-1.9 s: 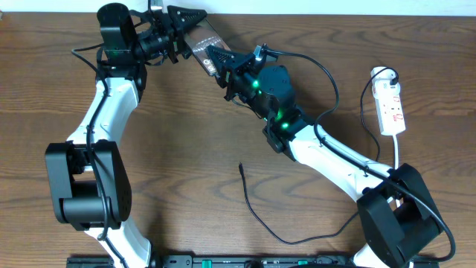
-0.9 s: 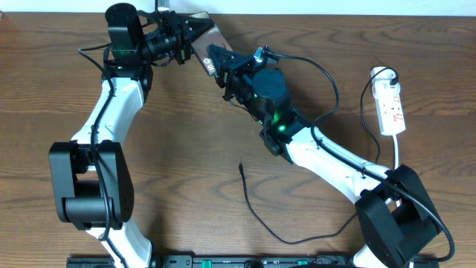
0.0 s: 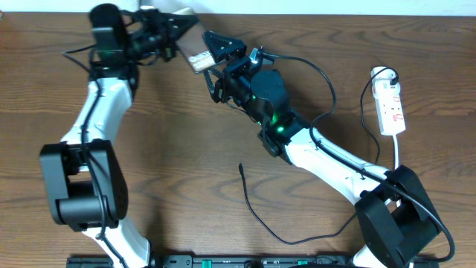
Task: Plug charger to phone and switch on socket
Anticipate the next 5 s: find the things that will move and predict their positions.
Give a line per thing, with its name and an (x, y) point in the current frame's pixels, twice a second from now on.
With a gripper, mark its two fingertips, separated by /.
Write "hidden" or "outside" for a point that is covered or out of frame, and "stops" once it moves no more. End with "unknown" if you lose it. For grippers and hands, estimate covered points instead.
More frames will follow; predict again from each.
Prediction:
Galaxy smartphone: (192, 41) (147, 51) (148, 58) stops
robot's left gripper: (195, 21)/(195, 19) (151, 29)/(151, 29) (157, 36)/(157, 36) (157, 36)/(157, 36) (158, 40)/(158, 40) stops
robot's right gripper: (208, 36)/(205, 66) (200, 54)/(213, 71) (207, 138)/(234, 145) (210, 168)/(237, 166) (224, 172)/(254, 171) (224, 178)/(249, 177) (228, 178)/(249, 178) (230, 179)/(249, 179) (236, 179)/(244, 179) (239, 179)/(241, 179) (239, 179)/(239, 179)

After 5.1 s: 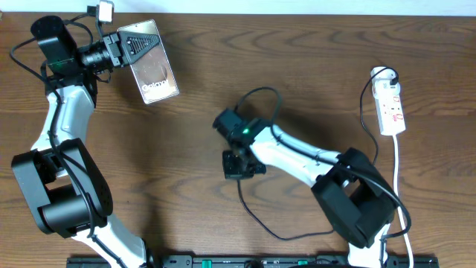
Galaxy smartphone: (149, 62) (148, 61) (147, 55) (150, 39) (158, 39) (162, 41) (168, 43) stops
black charger cable: (348, 219) (335, 212) (312, 196) (296, 185) (289, 181) stops
robot's left gripper: (158, 40)/(158, 40) (158, 39)/(158, 39) (154, 31)/(155, 31) (155, 14)/(155, 13) (164, 13)/(164, 12) (170, 15)/(170, 15) (175, 18)/(175, 17) stops
robot's right gripper: (236, 176)/(236, 176) (221, 155)/(221, 155) (203, 124)/(203, 124) (195, 106)/(195, 106) (191, 103)/(191, 103) stops

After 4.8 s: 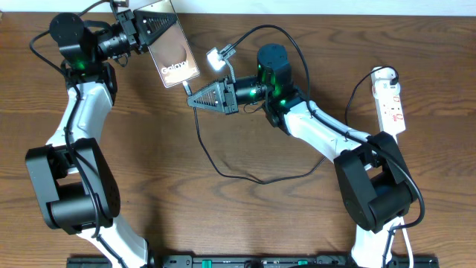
Galaxy smartphone: (169, 43) (172, 43) (171, 44) (170, 45) (171, 43) (171, 44) (171, 47) (170, 50) (161, 53) (158, 71) (165, 101)
black charger cable: (286, 179) (286, 179) (286, 179) (286, 179) (286, 177) (286, 177) (285, 177) (283, 178) (277, 176) (272, 184) (278, 202)
robot's left gripper: (176, 20)/(176, 19) (180, 20)/(180, 20) (179, 20)/(179, 20) (178, 21)/(178, 21) (179, 20)/(179, 20) (180, 21)/(180, 21) (180, 22)/(180, 21) (185, 28)/(185, 28) (162, 26)/(162, 25) (163, 54)/(163, 53) (162, 86)/(162, 85)
robot's right gripper: (190, 102)/(190, 102) (190, 102)/(190, 102) (190, 102)/(190, 102) (191, 101)/(191, 101) (190, 99)/(190, 99) (190, 98)/(190, 98) (189, 98)/(189, 98) (188, 92)/(193, 85) (192, 89)/(197, 83) (207, 82)/(214, 81) (207, 83)/(214, 81)

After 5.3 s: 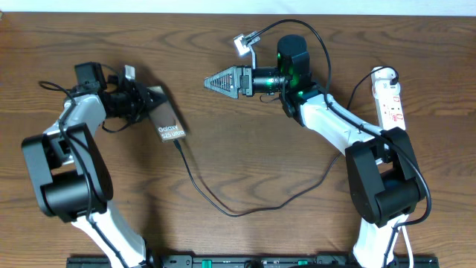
Galaxy smartphone: (164, 114) (169, 125) (167, 127) (167, 127) (168, 129) (168, 130) (168, 131) stops
black charger cable: (283, 206) (286, 210) (286, 210) (286, 210) (288, 211) (290, 213) (292, 214) (294, 214) stops
robot's left gripper: (163, 101)/(163, 100) (166, 113)/(167, 112) (165, 114)/(168, 110) (163, 115)/(169, 107) (159, 120)/(167, 109) (155, 124)/(165, 111) (152, 129)/(165, 115) (151, 131)/(164, 116) (151, 132)/(164, 117) (151, 134)/(164, 119) (146, 137)/(161, 124)

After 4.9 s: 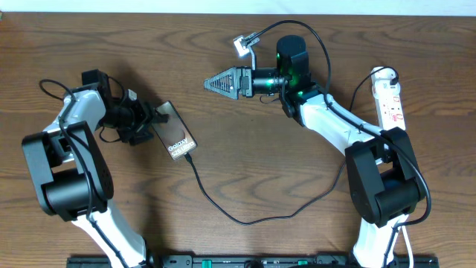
robot's left gripper: (149, 136)/(163, 122) (134, 102)/(159, 91) (125, 87)/(157, 85) (125, 87)/(157, 84) (125, 87)/(157, 84) (125, 87)/(157, 84) (125, 88)/(157, 85) stops
robot's right gripper: (207, 84)/(215, 82) (206, 86)/(215, 85) (232, 95)/(258, 102) (358, 57)/(391, 77) (426, 74)/(457, 98) (402, 93)/(427, 103) (385, 92)/(409, 98) (383, 91)/(409, 96) (373, 93)/(398, 98) stops

